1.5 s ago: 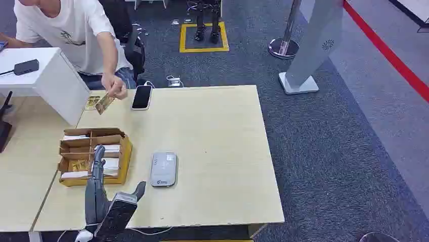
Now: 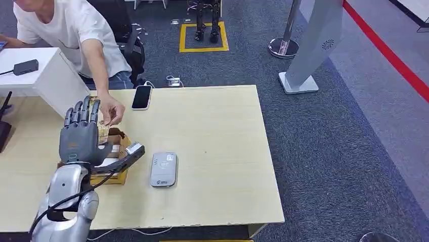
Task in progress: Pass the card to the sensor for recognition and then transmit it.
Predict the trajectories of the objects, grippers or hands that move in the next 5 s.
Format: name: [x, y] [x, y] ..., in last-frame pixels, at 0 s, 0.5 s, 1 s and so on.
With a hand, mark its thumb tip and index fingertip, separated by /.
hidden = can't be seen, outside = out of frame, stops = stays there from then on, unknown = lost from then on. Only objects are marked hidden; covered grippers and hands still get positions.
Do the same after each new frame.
gold printed card: [103, 134] hidden hidden hidden hidden hidden hidden [120, 122] [121, 122] [118, 115] [125, 119]
left robot hand: [111, 143]/[97, 100] [112, 132]/[103, 103] [113, 120]/[109, 105] [115, 113]/[113, 106] [117, 112]/[113, 105] [119, 117]/[115, 99] [122, 123]/[116, 93] [124, 129]/[118, 87] [125, 130]/[119, 86] [122, 118]/[118, 101] [130, 120]/[127, 109]
human hand on the right: [105, 124]/[111, 125] [107, 119]/[113, 122] [108, 114]/[115, 119] [108, 109]/[116, 114] [107, 103]/[116, 107] [112, 105]/[120, 108] [117, 109]/[124, 111] [123, 112]/[128, 114] [125, 114]/[130, 115] [120, 111]/[126, 116] [110, 106]/[113, 113]

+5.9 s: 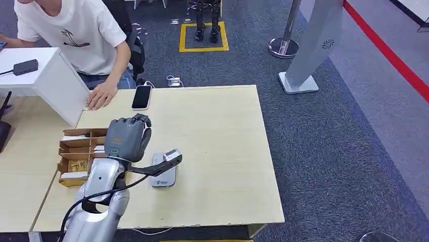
gold printed card: [141, 130] [154, 155] [149, 171] [147, 174] [147, 178] [145, 177] [134, 159] [132, 145] [142, 145] [151, 149] [152, 154]
left robot hand: [149, 130]/[148, 121] [161, 154]/[160, 146] [154, 170]/[153, 163] [152, 174]/[151, 166] [153, 178]/[151, 171] [151, 177]/[149, 170] [139, 158]/[138, 152] [138, 144]/[136, 137] [148, 144]/[147, 137] [157, 148]/[155, 141] [158, 154]/[157, 146]
human hand on the right: [90, 96]/[86, 106] [90, 96]/[86, 106] [90, 96]/[86, 106] [90, 96]/[86, 106] [90, 96]/[86, 106] [90, 96]/[86, 106] [90, 99]/[94, 106] [138, 143]/[159, 139] [145, 146]/[168, 142] [127, 126]/[140, 128] [100, 103]/[102, 110]

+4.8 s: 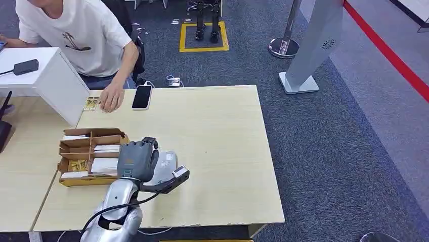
gold printed card: [151, 151] [154, 158] [156, 166] [156, 164] [156, 163] [160, 169] [163, 171] [150, 161] [99, 122] [76, 105] [71, 102]
left robot hand: [158, 150]/[156, 143] [160, 158]/[159, 151] [162, 166]/[161, 159] [162, 165]/[161, 157] [161, 163]/[160, 156] [165, 169]/[164, 162] [168, 172]/[167, 164] [155, 161]/[154, 154] [105, 122]/[102, 114] [80, 106]/[78, 98] [73, 104]/[70, 96]
human hand on the right: [101, 103]/[103, 110] [98, 103]/[100, 110] [95, 102]/[98, 111] [96, 101]/[99, 110] [99, 100]/[102, 109] [101, 102]/[104, 109] [101, 102]/[105, 109] [102, 101]/[105, 108] [98, 93]/[103, 103] [83, 91]/[90, 101] [76, 99]/[78, 103]

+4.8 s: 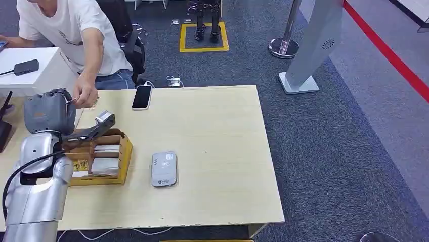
gold printed card: [70, 102] [72, 102] [87, 100] [106, 99] [103, 102] [94, 103] [90, 103] stops
left robot hand: [71, 104]/[68, 96] [75, 104]/[72, 96] [80, 112]/[69, 79] [84, 115]/[70, 72] [98, 123]/[88, 80] [123, 143]/[120, 101] [121, 167]/[123, 126] [118, 181]/[120, 139] [112, 196]/[114, 154] [103, 196]/[104, 154] [99, 192]/[99, 151]
human hand on the right: [74, 98]/[76, 103] [78, 99]/[80, 103] [93, 92]/[95, 97] [110, 90]/[113, 95] [106, 94]/[110, 99] [96, 95]/[100, 100] [95, 98]/[99, 104] [91, 97]/[88, 108] [89, 96]/[83, 110] [93, 99]/[93, 106] [93, 99]/[93, 106]

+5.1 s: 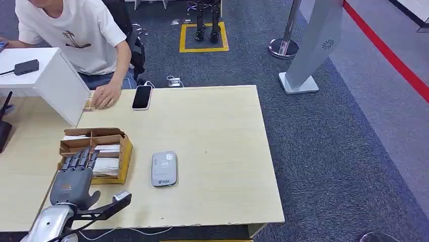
left robot hand: [99, 192]/[98, 150] [103, 186]/[102, 145] [107, 181]/[106, 141] [108, 179]/[107, 140] [108, 174]/[107, 146] [109, 170]/[108, 153] [109, 166]/[108, 157] [110, 166]/[108, 151] [114, 170]/[109, 137] [110, 171]/[109, 129] [110, 168]/[109, 126]
human hand on the right: [93, 99]/[92, 106] [93, 99]/[93, 106] [93, 99]/[93, 106] [93, 99]/[93, 106] [93, 99]/[93, 106] [93, 99]/[94, 106] [93, 99]/[95, 106] [93, 107]/[96, 113] [83, 132]/[89, 144] [80, 137]/[88, 150] [82, 142]/[92, 156]

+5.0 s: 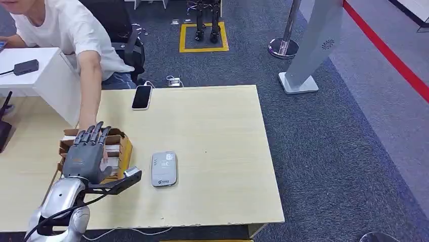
left robot hand: [110, 168]/[109, 126] [112, 168]/[111, 127] [115, 169]/[112, 127] [116, 175]/[111, 134] [112, 174]/[108, 133] [110, 125]/[95, 76] [109, 120]/[94, 69] [116, 128]/[103, 79] [117, 132]/[105, 84] [117, 135]/[106, 88] [117, 139]/[107, 91]
human hand on the right: [82, 142]/[92, 156] [84, 135]/[93, 145] [87, 128]/[94, 134] [88, 145]/[99, 159] [86, 146]/[98, 158] [84, 158]/[95, 168] [82, 156]/[92, 168] [86, 158]/[96, 168] [86, 162]/[95, 174] [87, 161]/[97, 172] [88, 160]/[99, 170]

